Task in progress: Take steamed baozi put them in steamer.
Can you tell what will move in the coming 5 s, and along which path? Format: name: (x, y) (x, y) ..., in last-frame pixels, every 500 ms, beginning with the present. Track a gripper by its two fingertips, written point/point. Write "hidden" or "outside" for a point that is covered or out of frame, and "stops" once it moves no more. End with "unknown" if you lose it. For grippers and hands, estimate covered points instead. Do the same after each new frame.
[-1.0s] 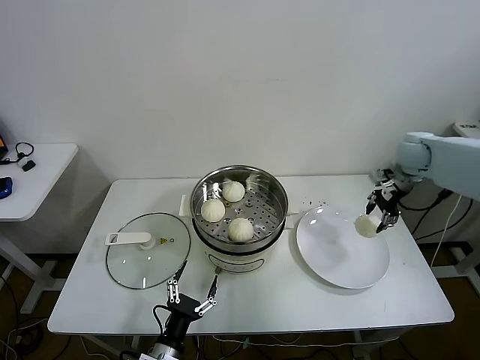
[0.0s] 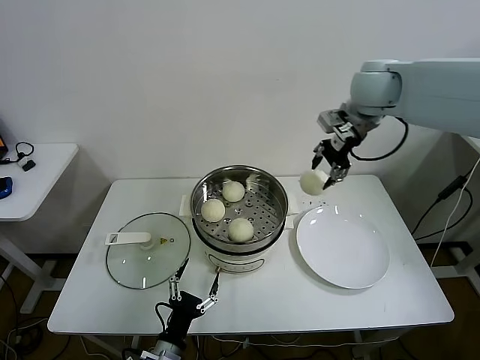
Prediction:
white steamed baozi: (313, 182) (278, 185) (263, 194) (260, 202) (261, 206) stops
robot's left gripper: (189, 260)/(219, 274) (187, 259)/(216, 273) (184, 260)/(214, 273) (183, 260)/(213, 274) (183, 259)/(212, 273) (183, 259)/(213, 273) (182, 258)/(212, 272) (180, 256)/(210, 270) (179, 255)/(209, 268) stops
robot's right gripper: (319, 170)/(329, 189) (281, 168)/(290, 187) (264, 178)/(272, 197) (260, 189)/(267, 207) (260, 189)/(268, 210) (263, 178)/(272, 203) (267, 154)/(270, 181) (275, 127)/(266, 157) (293, 115)/(271, 140) (335, 121)/(303, 137) (366, 160)/(332, 166)

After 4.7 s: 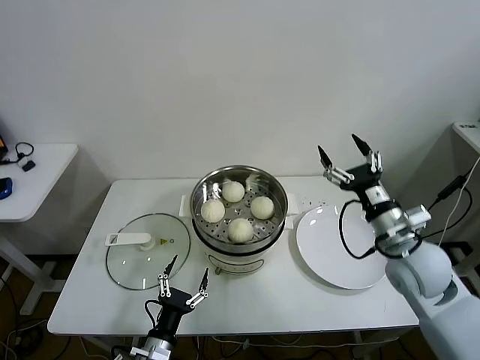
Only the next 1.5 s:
robot's right gripper: (354, 131)/(320, 142) (369, 181)/(335, 184) (368, 220)/(335, 219) (370, 235)/(336, 232)

